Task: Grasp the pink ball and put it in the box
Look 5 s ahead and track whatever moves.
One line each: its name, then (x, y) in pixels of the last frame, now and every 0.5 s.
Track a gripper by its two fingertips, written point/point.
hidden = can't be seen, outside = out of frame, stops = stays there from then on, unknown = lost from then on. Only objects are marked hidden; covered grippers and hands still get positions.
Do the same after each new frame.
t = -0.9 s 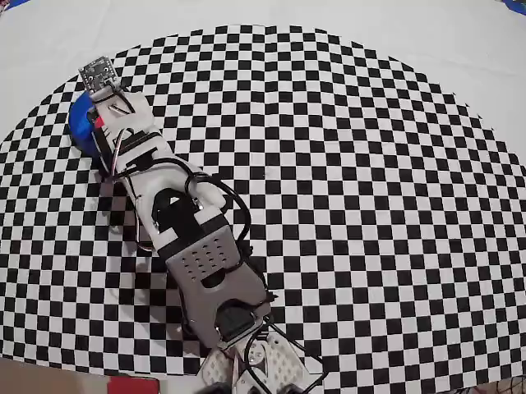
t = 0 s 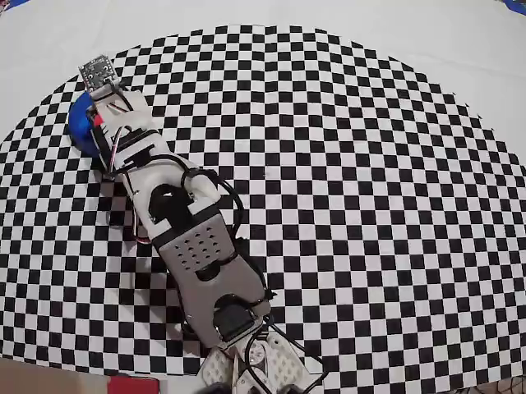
gripper: (108, 75)/(95, 84) (106, 72)/(93, 81) (104, 73)/(91, 81) (104, 72)/(91, 80) (102, 75)/(89, 83) (102, 75)/(89, 83) (102, 75)/(82, 88) (102, 75)/(76, 92) (123, 47)/(115, 50) (166, 23)/(165, 23) (230, 55)/(230, 54)

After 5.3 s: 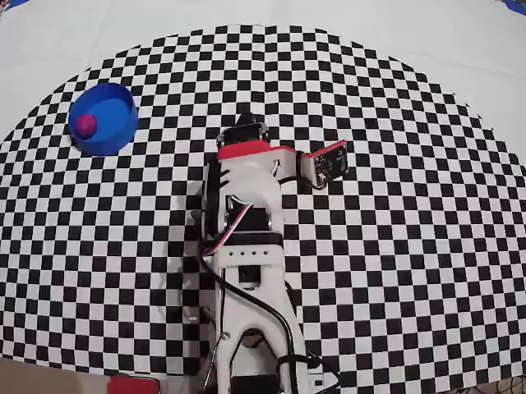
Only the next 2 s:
gripper: (253, 92)/(253, 92) (260, 145)/(260, 144) (260, 166)/(260, 166) (260, 174)/(260, 174) (260, 175)/(260, 174)

